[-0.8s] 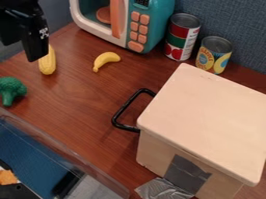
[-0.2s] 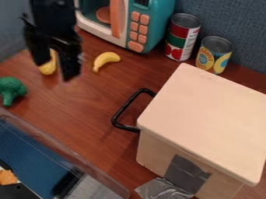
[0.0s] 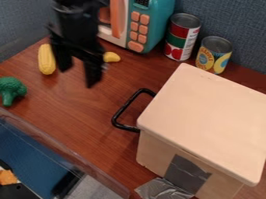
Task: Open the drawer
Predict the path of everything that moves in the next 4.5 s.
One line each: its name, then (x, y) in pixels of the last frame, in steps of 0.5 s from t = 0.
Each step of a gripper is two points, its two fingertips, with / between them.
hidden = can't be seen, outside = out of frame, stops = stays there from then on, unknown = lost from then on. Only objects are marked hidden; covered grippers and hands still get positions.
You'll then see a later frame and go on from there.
wooden drawer with red front and black handle: (190, 132) (190, 132) (190, 132) (190, 132) (183, 129) (162, 119) (149, 113) (140, 109) (133, 106) (131, 106)
black robot gripper: (64, 71)/(91, 86) (94, 86)/(120, 102) (110, 96)/(136, 110) (110, 109)/(133, 123) (108, 112)/(121, 119) (91, 104)/(99, 108) (79, 99)/(86, 103) (70, 96)/(78, 100) (64, 92)/(71, 96) (59, 93)/(67, 97)

